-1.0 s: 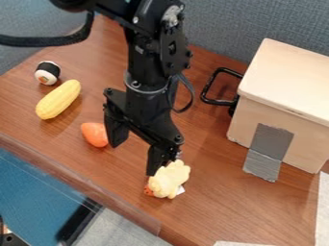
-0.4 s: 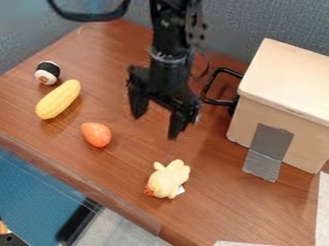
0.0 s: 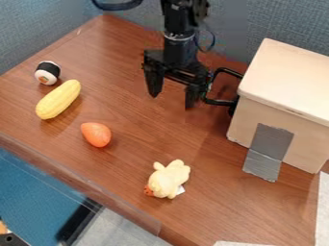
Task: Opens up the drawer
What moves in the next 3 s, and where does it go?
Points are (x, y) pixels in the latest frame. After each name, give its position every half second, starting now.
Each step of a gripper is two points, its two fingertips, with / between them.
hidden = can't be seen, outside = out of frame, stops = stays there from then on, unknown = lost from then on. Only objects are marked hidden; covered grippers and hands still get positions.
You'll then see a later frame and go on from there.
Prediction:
wooden drawer with red front and black handle: (259, 103) (259, 103) (259, 103) (259, 103) (259, 103) (239, 96) (216, 88)
black robot gripper: (154, 97)/(188, 109) (168, 87)/(202, 96) (178, 84)/(208, 92) (183, 92)/(210, 98) (194, 98)/(210, 101) (183, 92)/(190, 94) (160, 84)/(167, 86)

